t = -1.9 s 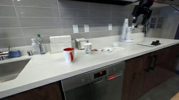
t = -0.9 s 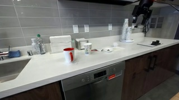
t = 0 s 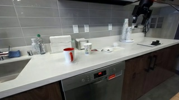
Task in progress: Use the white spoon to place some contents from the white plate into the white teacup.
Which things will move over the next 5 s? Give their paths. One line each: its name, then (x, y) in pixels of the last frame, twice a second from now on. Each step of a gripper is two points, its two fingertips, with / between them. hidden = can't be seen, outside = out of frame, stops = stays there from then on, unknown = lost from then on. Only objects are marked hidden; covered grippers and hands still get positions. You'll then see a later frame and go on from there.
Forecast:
gripper: (142, 25)/(134, 23) (140, 24)/(136, 23) (132, 26)/(132, 27) (127, 33)/(127, 34) (127, 38)/(126, 40) (126, 38)/(126, 40) (123, 41)/(123, 43) (120, 45)/(120, 47) (118, 46)/(119, 48) (117, 47)/(117, 48) (116, 48)/(116, 49)

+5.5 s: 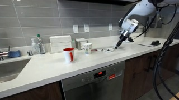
white spoon: (116, 48) (116, 45) (115, 44) (115, 45) (114, 46) (114, 46) (114, 46) (113, 46) (112, 46) stops
gripper: (116, 48)/(116, 49) (116, 44)/(116, 44) (116, 45)/(116, 46) (116, 45)/(116, 46) (115, 46)/(115, 46) (114, 45)/(115, 46) (114, 46)/(115, 46) (113, 46)/(114, 46) (112, 46)/(113, 46) stops

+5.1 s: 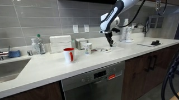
white spoon: (111, 46) (110, 47) (110, 48) (109, 48) (109, 48) (109, 47) (110, 43) (116, 38) (119, 38) (119, 40) (119, 41)
small dark food pieces: (107, 50) (106, 50) (106, 50) (105, 50) (105, 50) (105, 48) (106, 44) (111, 39) (114, 38) (115, 41) (115, 42)
gripper: (111, 46)/(111, 47) (110, 46)/(110, 47) (110, 47)/(110, 48) (110, 48)/(110, 48) (109, 48)/(110, 49) (109, 48)/(109, 48) (111, 43)/(111, 44) (117, 38)/(117, 39) (120, 38)/(120, 38) (120, 40)/(120, 41) (120, 40)/(119, 41)

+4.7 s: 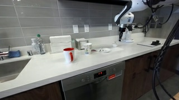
white spoon: (119, 41) (119, 40) (119, 40) (119, 40) (118, 39) (117, 39) (115, 39) (114, 41) (111, 43) (110, 45) (110, 47)
gripper: (120, 41)/(120, 41) (119, 40)/(119, 40) (120, 40)/(120, 40) (119, 39)/(119, 39) (118, 38)/(118, 38) (117, 38)/(117, 38) (116, 38)/(116, 38) (114, 41)/(114, 41) (111, 44)/(111, 44) (110, 45)/(110, 46) (111, 46)/(111, 47)

